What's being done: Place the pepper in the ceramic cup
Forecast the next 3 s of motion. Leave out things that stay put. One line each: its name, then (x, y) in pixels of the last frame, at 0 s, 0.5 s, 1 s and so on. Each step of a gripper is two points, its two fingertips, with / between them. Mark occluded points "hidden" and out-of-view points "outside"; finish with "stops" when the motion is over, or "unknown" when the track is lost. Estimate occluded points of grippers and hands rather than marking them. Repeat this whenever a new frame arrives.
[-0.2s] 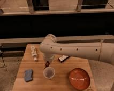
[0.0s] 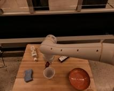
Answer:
dark red pepper: (47, 65) (47, 66) (48, 66) (48, 67) (47, 69) (47, 72) (48, 72)
robot's right gripper: (49, 68)/(48, 67) (49, 68)/(48, 68) (49, 70)/(48, 69) (49, 70)/(48, 70) (48, 72)/(46, 71) (53, 76)/(42, 73) (56, 77)/(41, 73)

